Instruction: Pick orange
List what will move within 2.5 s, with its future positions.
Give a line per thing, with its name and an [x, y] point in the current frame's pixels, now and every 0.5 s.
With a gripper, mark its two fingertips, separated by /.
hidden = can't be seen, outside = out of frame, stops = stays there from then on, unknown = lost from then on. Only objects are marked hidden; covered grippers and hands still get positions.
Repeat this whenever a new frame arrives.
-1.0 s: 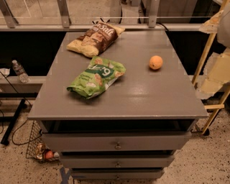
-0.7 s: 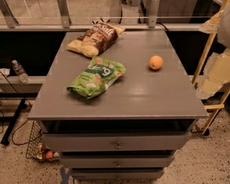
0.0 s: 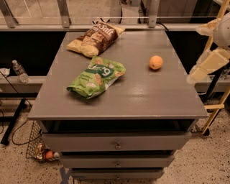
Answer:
robot gripper: [189, 80]/[197, 30] [175, 73]/[186, 36] [161, 74]/[171, 45] [154, 76]/[163, 50] [149, 76]/[156, 54] [146, 71]/[150, 57]

